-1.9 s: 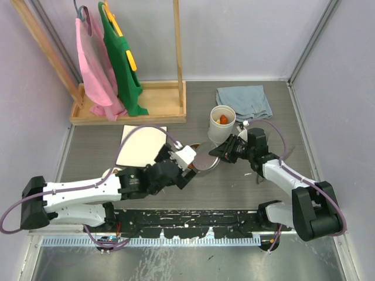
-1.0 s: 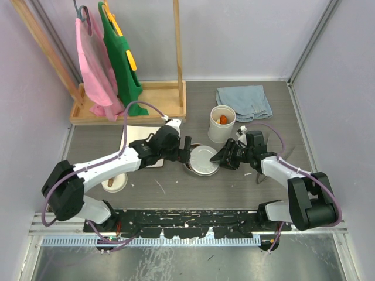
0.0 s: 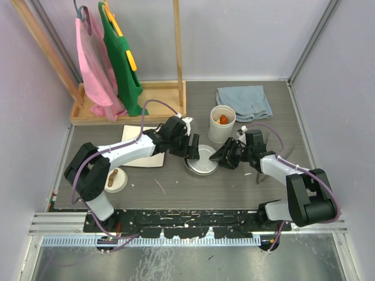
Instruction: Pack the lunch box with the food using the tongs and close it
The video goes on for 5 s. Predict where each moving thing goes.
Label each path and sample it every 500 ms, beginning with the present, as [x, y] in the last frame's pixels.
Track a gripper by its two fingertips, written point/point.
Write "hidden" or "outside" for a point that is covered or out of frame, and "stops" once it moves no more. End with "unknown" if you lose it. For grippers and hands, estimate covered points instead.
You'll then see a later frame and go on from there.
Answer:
round silver tin lid: [203, 159] [201, 159] [202, 159] [203, 156] [202, 156] [201, 164] [199, 172] [199, 172] stops
round metal lunch tin: [200, 161] [201, 161] [202, 161] [203, 159] [202, 159] [201, 167] [199, 175] stops
robot's left gripper: [185, 154]/[199, 157] [186, 155]/[197, 157] [188, 155]/[197, 156] [188, 151]/[199, 152] [190, 151]/[199, 150] [187, 158]/[195, 158] [186, 166]/[192, 166] [186, 164]/[194, 165] [187, 161]/[194, 162] stops
robot's right gripper: [210, 158]/[215, 163] [210, 158]/[216, 164] [211, 157]/[217, 163] [211, 155]/[217, 161] [210, 154]/[217, 161] [204, 173]/[211, 177] [205, 176]/[214, 180] [208, 172]/[214, 176] stops

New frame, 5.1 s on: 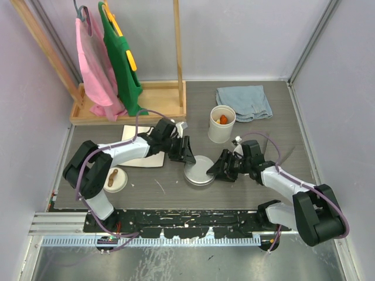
round silver tin lid: [200, 169] [198, 173] [197, 176] [197, 178] [197, 178] [197, 179] [197, 177] [198, 178] stops
round metal lunch tin: [200, 172] [198, 176] [197, 178] stops
robot's left gripper: [188, 162]/[195, 162] [187, 165]/[195, 164] [182, 170]/[195, 168] [174, 176]/[188, 172] [174, 178]/[187, 172] [181, 169]/[190, 167] [181, 170]/[192, 167] [174, 172]/[187, 168] [177, 181]/[187, 175] [178, 178]/[188, 173] [179, 176]/[188, 174]
robot's right gripper: [207, 173]/[214, 178] [205, 178]/[212, 182] [204, 179]/[212, 183] [205, 180]/[213, 183] [205, 179]/[213, 182] [204, 176]/[212, 181] stops

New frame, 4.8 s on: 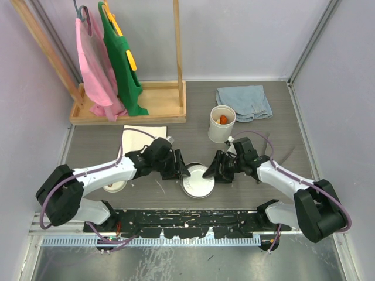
robot's left gripper: [180, 177]/[189, 174] [178, 174]/[187, 173] [178, 174]/[187, 172] [177, 173]/[191, 171] [178, 172]/[191, 171] [178, 175]/[189, 172] [175, 175]/[188, 170] [169, 189]/[181, 181] [173, 186]/[184, 178] [176, 183]/[183, 178] [176, 182]/[183, 178]

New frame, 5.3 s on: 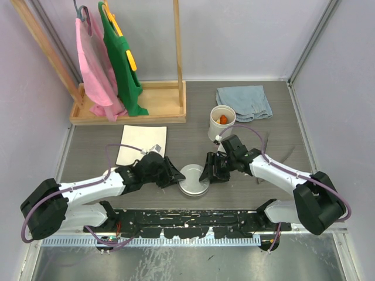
robot's left gripper: [177, 182]/[183, 178] [181, 178]/[186, 175] [182, 175]/[187, 171] [182, 170]/[187, 166] [179, 173]/[187, 166] [178, 175]/[180, 173] [178, 174]/[180, 173] [178, 179]/[182, 177] [166, 177]/[178, 171] [182, 163]/[190, 161] [183, 163]/[186, 162]
robot's right gripper: [200, 180]/[209, 182] [202, 180]/[212, 182] [201, 179]/[212, 182] [199, 182]/[209, 185] [198, 182]/[209, 186] [197, 181]/[208, 186] [198, 180]/[209, 184] [204, 172]/[209, 174] [204, 168]/[213, 173] [202, 169]/[209, 173] [203, 169]/[209, 172]

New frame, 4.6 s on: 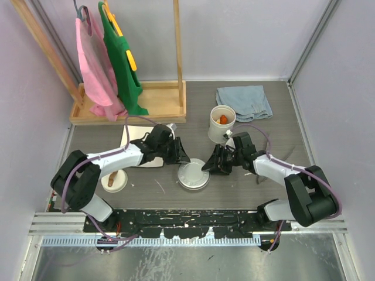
white cylindrical container with food: [221, 124] [221, 124] [222, 125] [222, 131] [222, 136] [222, 142] [220, 148] [221, 149] [221, 151] [221, 152] [214, 156]
white lid with brown strap: [114, 180] [114, 180] [114, 180] [114, 180] [114, 180] [114, 180] [114, 180] [114, 179] [114, 176] [115, 162] [162, 139]
robot's left gripper: [183, 163]/[189, 161] [183, 164]/[186, 163] [165, 166]/[179, 162] [133, 164]/[149, 153] [105, 178]/[119, 160] [101, 185]/[115, 167] [104, 182]/[116, 169] [108, 178]/[114, 173] [111, 174]/[112, 173] [111, 159]/[112, 158] [159, 135]/[160, 134]
robot's right gripper: [202, 169]/[209, 173] [204, 167]/[212, 171] [236, 107]/[252, 113] [230, 88]/[243, 94] [213, 108]/[223, 114] [210, 125]/[221, 130] [209, 130]/[219, 134] [210, 130]/[221, 134] [213, 132]/[224, 136] [218, 135]/[231, 140] [217, 138]/[228, 145]

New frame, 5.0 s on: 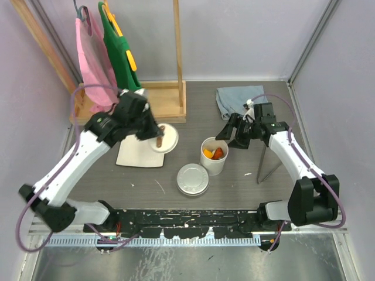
white lid with brown strap: [163, 138] [205, 134] [212, 145] [214, 148] stops
robot's left gripper: [160, 134]/[161, 134] [206, 129]/[207, 129] [213, 140]/[214, 141] [215, 143]/[216, 143] [218, 144]/[219, 145] [216, 145]/[219, 145] [210, 141]/[227, 143] [183, 137]/[202, 135] [195, 144]/[207, 139] [202, 144]/[208, 141] [201, 146]/[209, 142]
robot's right gripper: [217, 138]/[228, 145] [247, 126]/[263, 135] [243, 135]/[259, 143] [237, 140]/[251, 149] [232, 144]/[243, 152] [224, 145]/[233, 153] [223, 146]/[230, 153] [222, 146]/[230, 153] [222, 146]/[229, 153] [221, 147]/[227, 153] [220, 149]/[227, 155]

